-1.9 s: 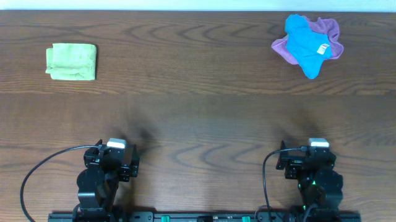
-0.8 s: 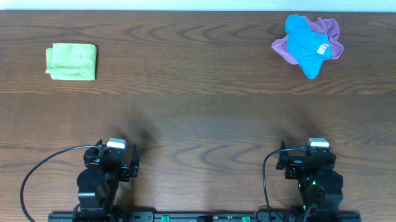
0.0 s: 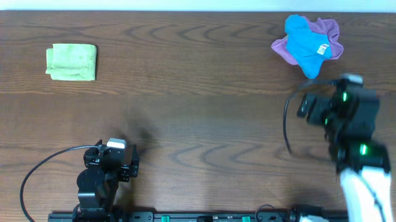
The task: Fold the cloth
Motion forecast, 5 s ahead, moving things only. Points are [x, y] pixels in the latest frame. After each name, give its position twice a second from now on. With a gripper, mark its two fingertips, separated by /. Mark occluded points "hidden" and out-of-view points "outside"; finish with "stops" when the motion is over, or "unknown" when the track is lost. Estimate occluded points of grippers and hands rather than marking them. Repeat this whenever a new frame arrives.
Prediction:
blue cloth: [308, 46] [308, 46] [308, 46] [308, 46] [306, 46] [304, 46] [308, 58] [246, 110] [201, 112] [209, 89] [225, 76]
robot's right gripper: [305, 90]/[340, 98] [314, 49]/[347, 59] [312, 44]/[341, 54] [318, 13]/[345, 25] [302, 29]/[325, 42] [305, 45]/[305, 45] [307, 39]/[307, 39] [247, 81]/[247, 81] [204, 82]/[204, 82] [233, 61]/[233, 61] [234, 56]/[259, 53]

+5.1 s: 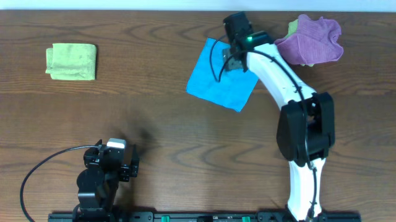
blue cloth: [228, 73] [228, 73] [228, 73] [228, 74] [223, 77] [199, 86] [190, 92] [212, 84] [225, 79] [235, 74] [235, 70]
robot's left gripper: [105, 141]/[135, 147] [105, 141]/[135, 147] [105, 141]/[135, 147] [105, 141]/[135, 147] [105, 141]/[135, 147] [105, 141]/[135, 147] [105, 141]/[135, 147] [105, 141]/[135, 147] [105, 141]/[135, 147] [112, 141]/[141, 147] [115, 144]/[142, 145]
robot's right gripper: [231, 63]/[256, 58] [191, 77]/[213, 67] [187, 93]/[206, 84] [187, 92]/[204, 85] [196, 94]/[196, 94] [160, 94]/[160, 94] [159, 96]/[159, 96] [222, 68]/[222, 68] [255, 71]/[255, 71] [253, 45]/[253, 45] [254, 52]/[258, 52]

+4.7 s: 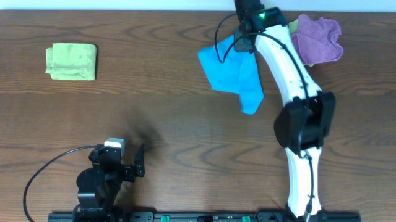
blue cloth: [234, 70] [236, 71] [238, 73] [238, 73] [238, 73] [238, 73] [232, 80] [225, 89] [218, 99] [223, 113] [233, 117]
robot's right gripper: [250, 44]/[250, 44] [249, 54]/[268, 53] [242, 69]/[267, 66] [235, 106]/[256, 104] [230, 110]/[248, 109] [240, 108]/[240, 108] [214, 104]/[214, 104] [175, 114]/[175, 114] [224, 117]/[224, 117] [254, 137]/[254, 137] [282, 133]/[283, 133]

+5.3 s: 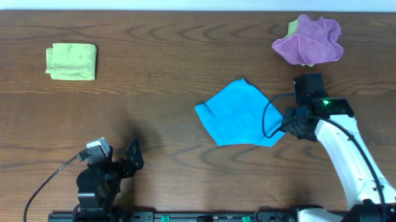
blue cloth: [241, 115] [242, 115] [242, 115] [242, 115] [242, 115] [242, 113] [245, 102] [243, 96] [242, 98] stops
robot's left gripper: [114, 146]/[137, 141] [114, 147]/[137, 141] [126, 147]/[147, 145] [131, 130]/[152, 120] [161, 116]/[180, 102] [174, 113]/[191, 95] [183, 114]/[198, 94] [196, 108]/[209, 88] [198, 105]/[211, 84] [199, 105]/[212, 85] [203, 101]/[215, 85]
robot's right gripper: [285, 124]/[303, 130] [257, 101]/[276, 104] [244, 74]/[263, 73] [244, 83]/[262, 81] [240, 88]/[256, 85] [243, 75]/[245, 74] [251, 69]/[264, 67] [246, 53]/[268, 52] [243, 52]/[272, 52] [237, 67]/[264, 66] [236, 69]/[263, 68]

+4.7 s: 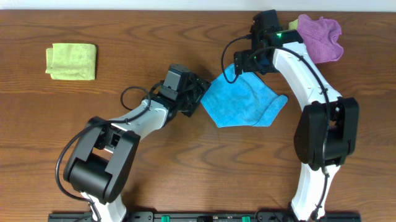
blue cloth: [242, 100] [242, 100] [237, 97] [224, 88] [210, 79] [209, 79] [208, 79] [207, 77] [209, 73] [212, 69] [216, 66]
robot's left gripper: [200, 102]/[211, 84] [203, 102]/[213, 87] [207, 93]/[207, 92] [185, 67]/[185, 67] [177, 66]/[186, 53] [168, 73]/[181, 57] [163, 78]/[174, 61] [165, 92]/[176, 77] [166, 107]/[177, 93] [194, 112]/[208, 100] [194, 111]/[208, 98]
robot's right gripper: [237, 68]/[264, 67] [234, 70]/[261, 69] [233, 71]/[260, 71] [235, 69]/[263, 68] [236, 97]/[261, 96] [231, 95]/[252, 95] [232, 95]/[248, 95] [234, 101]/[235, 101] [234, 71]/[234, 71] [245, 50]/[245, 50] [249, 44]/[249, 44]

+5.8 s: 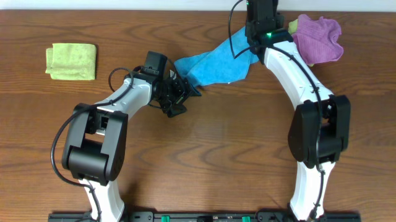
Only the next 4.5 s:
blue cloth: [223, 62] [219, 65] [219, 66] [219, 67] [219, 67] [214, 67] [217, 72] [227, 80] [236, 88] [236, 88]
robot's left gripper: [187, 109]/[201, 95] [171, 102]/[183, 86] [164, 96]/[177, 78] [161, 92]/[175, 75] [161, 89]/[174, 72] [149, 86]/[161, 68] [148, 86]/[160, 67] [151, 92]/[163, 73] [165, 97]/[180, 79] [164, 96]/[180, 80]
robot's right gripper: [262, 16]/[275, 17] [241, 32]/[273, 30] [270, 63]/[300, 64] [247, 72]/[274, 78] [237, 69]/[261, 76] [236, 73]/[240, 75] [245, 87]/[245, 87] [264, 101]/[264, 101] [270, 94]/[285, 97] [270, 98]/[283, 100]

